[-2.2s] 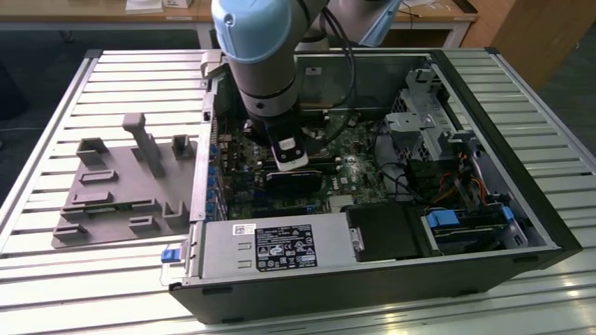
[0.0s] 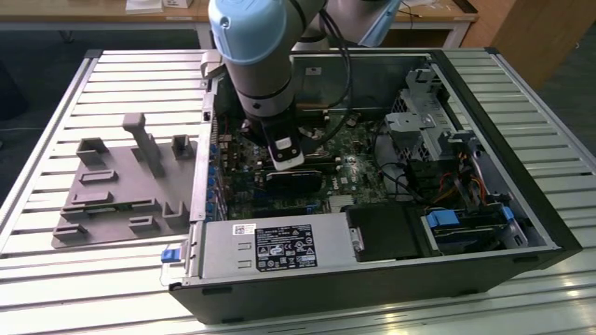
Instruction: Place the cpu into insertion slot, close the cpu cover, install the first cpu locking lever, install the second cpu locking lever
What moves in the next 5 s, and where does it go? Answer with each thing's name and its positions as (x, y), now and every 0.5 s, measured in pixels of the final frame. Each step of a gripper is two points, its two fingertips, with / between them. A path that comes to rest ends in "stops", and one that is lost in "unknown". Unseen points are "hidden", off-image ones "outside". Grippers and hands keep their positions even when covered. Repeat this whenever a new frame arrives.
gripper: (283, 159)/(283, 159) (283, 159)/(282, 159) (282, 159)/(282, 159) (282, 160)/(282, 160) (282, 158)/(282, 158) (282, 156)/(282, 156) (282, 154)/(282, 154) (284, 156)/(284, 156) (288, 156)/(288, 156) (293, 156)/(293, 156) (299, 156)/(299, 156)

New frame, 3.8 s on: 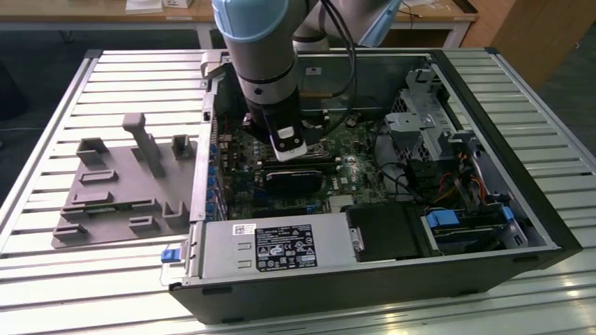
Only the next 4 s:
gripper: (287, 156)/(286, 156) (291, 156)/(291, 156) (297, 156)/(296, 156) (302, 156)/(302, 156) (306, 155)/(306, 155) (306, 149)/(306, 149) (305, 144)/(305, 144) stops

